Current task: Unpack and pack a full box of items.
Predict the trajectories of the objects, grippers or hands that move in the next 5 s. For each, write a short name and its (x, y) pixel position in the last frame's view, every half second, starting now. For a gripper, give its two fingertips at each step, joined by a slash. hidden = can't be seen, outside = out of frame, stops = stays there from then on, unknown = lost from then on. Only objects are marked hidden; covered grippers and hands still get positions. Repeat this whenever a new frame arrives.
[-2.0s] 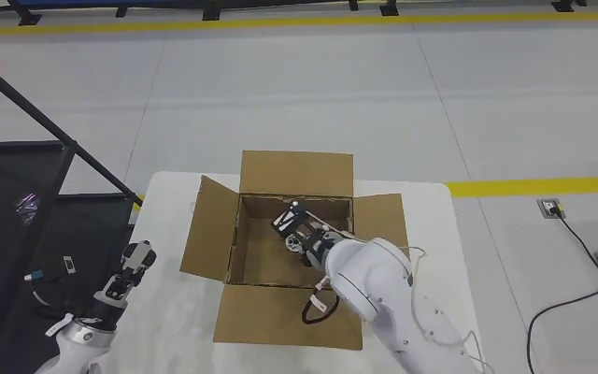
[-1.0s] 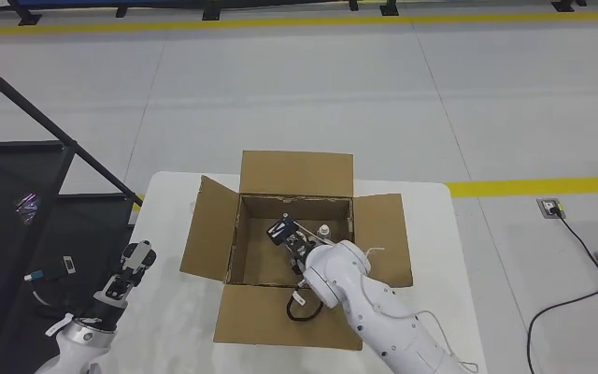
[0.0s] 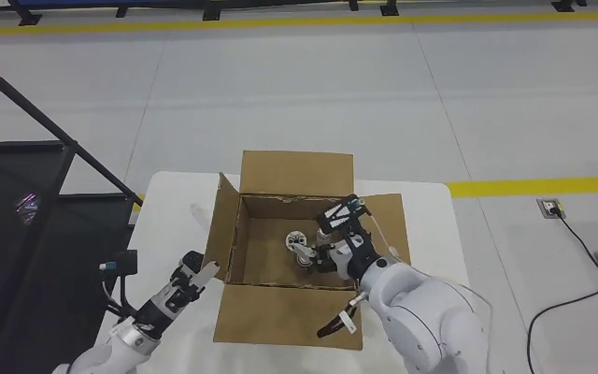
robot's left gripper: (200, 256)/(216, 266) (239, 259)/(264, 271) (243, 258)/(271, 266) (240, 254)/(266, 259) (211, 244)/(231, 244) (191, 313)/(202, 319) (222, 338)/(218, 347) (226, 295)/(211, 293) (229, 269)/(221, 263) (233, 255)/(236, 251) (239, 252)/(249, 249)
robot's right gripper: (292, 249)/(349, 216) (381, 231)/(422, 232) (374, 226)/(402, 227) (327, 241)/(349, 221) (284, 247)/(312, 231) (289, 235)/(318, 219) (314, 195)/(348, 193) (341, 163)/(372, 173) (331, 160)/(350, 169) (337, 167)/(342, 164) (335, 208)/(338, 201)

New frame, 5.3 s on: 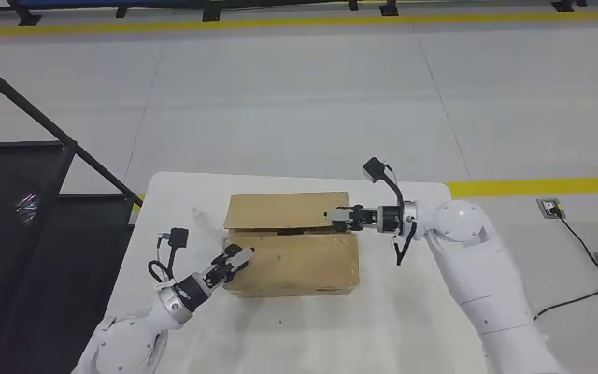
clear tape strip: (213, 227) (213, 227) (211, 229) (208, 231) (208, 231) (214, 236) (208, 236) (203, 236) (211, 241) (198, 225) (169, 228)
robot's left gripper: (241, 252)/(252, 249) (245, 247)/(262, 244) (192, 228)/(192, 214) (167, 231)/(161, 210) (216, 259)/(203, 226) (221, 232)/(196, 203) (189, 227)/(155, 210) (198, 233)/(173, 208) (219, 244)/(201, 212) (217, 220)/(190, 193) (194, 218)/(161, 200)

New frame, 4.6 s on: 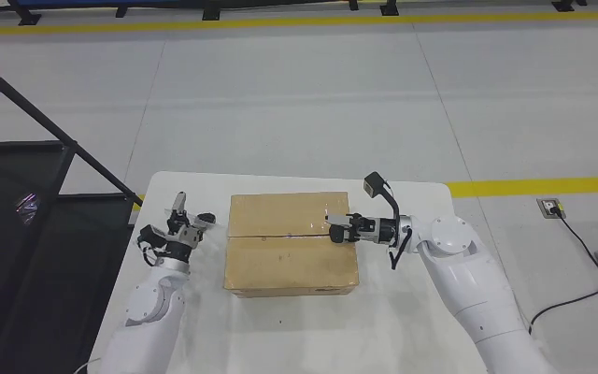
clear tape strip: (195, 222) (163, 230) (157, 223) (171, 222) (186, 220) (217, 211) (252, 211) (276, 239) stops
robot's left gripper: (210, 217)/(180, 192) (191, 219)/(157, 203) (189, 217)/(159, 202) (203, 212)/(182, 200) (219, 209)/(212, 197) (241, 211)/(248, 201) (255, 213)/(266, 204) (269, 212)/(283, 201) (243, 202)/(242, 196) (195, 227)/(180, 214) (207, 231)/(195, 218)
robot's right gripper: (328, 217)/(332, 230) (328, 217)/(332, 230) (328, 217)/(332, 230) (328, 217)/(332, 230) (348, 224)/(342, 229) (352, 229)/(347, 235) (351, 230)/(347, 237) (356, 233)/(350, 239) (355, 236)/(349, 232) (297, 224)/(308, 230) (313, 206)/(324, 214)

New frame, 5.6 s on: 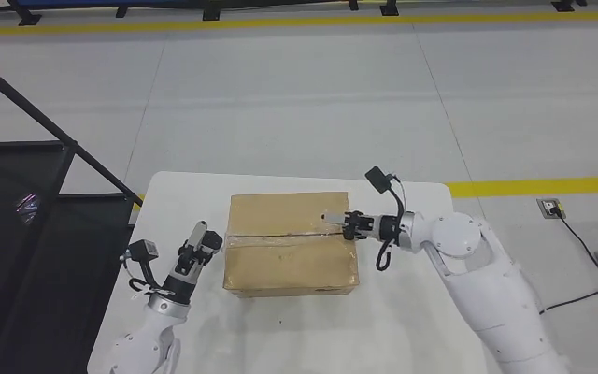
robot's left gripper: (212, 234)/(201, 223) (211, 235)/(200, 224) (210, 235)/(197, 224) (211, 234)/(199, 222) (209, 232)/(197, 220) (218, 230)/(207, 218) (227, 228)/(218, 216) (243, 233)/(242, 219) (240, 229)/(233, 214) stops
robot's right gripper: (323, 216)/(346, 227) (316, 214)/(340, 228) (309, 219)/(331, 232) (311, 206)/(328, 230) (311, 214)/(318, 223) (317, 219)/(318, 220) (316, 217)/(316, 217) (313, 211)/(313, 211) (312, 211)/(312, 211) (315, 199)/(315, 199) (318, 204)/(318, 204)

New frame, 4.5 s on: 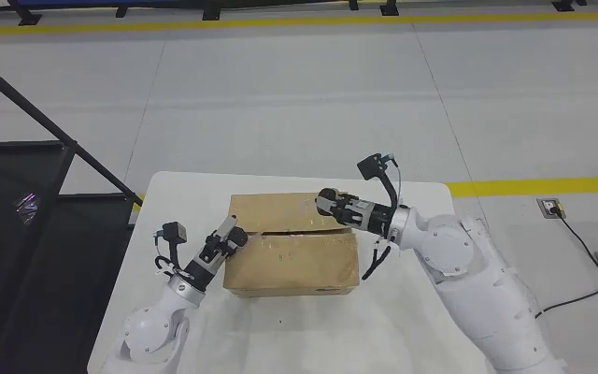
clear tape strip: (278, 229) (278, 230) (278, 231) (269, 229) (256, 225) (250, 229) stops
robot's left gripper: (239, 232)/(232, 217) (238, 233)/(231, 217) (214, 228)/(193, 215) (191, 239)/(156, 222) (201, 245)/(168, 228) (202, 248)/(171, 231) (203, 250)/(184, 245) (207, 245)/(218, 246) (208, 238)/(213, 238) (208, 239)/(209, 239) (205, 239)/(205, 239)
robot's right gripper: (315, 199)/(315, 199) (318, 204)/(318, 204) (323, 208)/(323, 208) (298, 212)/(299, 212) (274, 212)/(274, 212) (269, 216)/(270, 215) (272, 213)/(272, 212) (274, 211)/(274, 211) (274, 209)/(274, 209) stops

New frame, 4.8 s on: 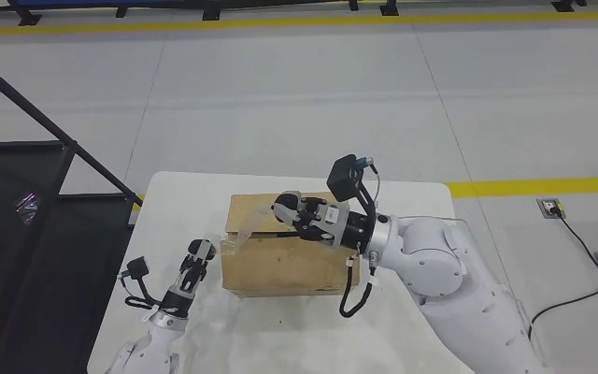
clear tape strip: (250, 224) (248, 228) (250, 235) (253, 241) (254, 244) (257, 233) (271, 228) stops
robot's left gripper: (207, 239)/(207, 239) (198, 241)/(198, 241) (192, 252)/(192, 252) (186, 259)/(186, 259) (177, 259)/(177, 260) (182, 230)/(182, 230) (203, 224)/(203, 224) (210, 226)/(210, 226) (208, 234)/(208, 223) (189, 228)/(183, 218) (213, 214)/(213, 208)
robot's right gripper: (272, 206)/(272, 206) (278, 204)/(278, 204) (286, 212)/(286, 211) (295, 223)/(295, 222) (303, 223)/(303, 223) (313, 216)/(313, 216) (319, 208)/(319, 208) (323, 207)/(323, 207) stops

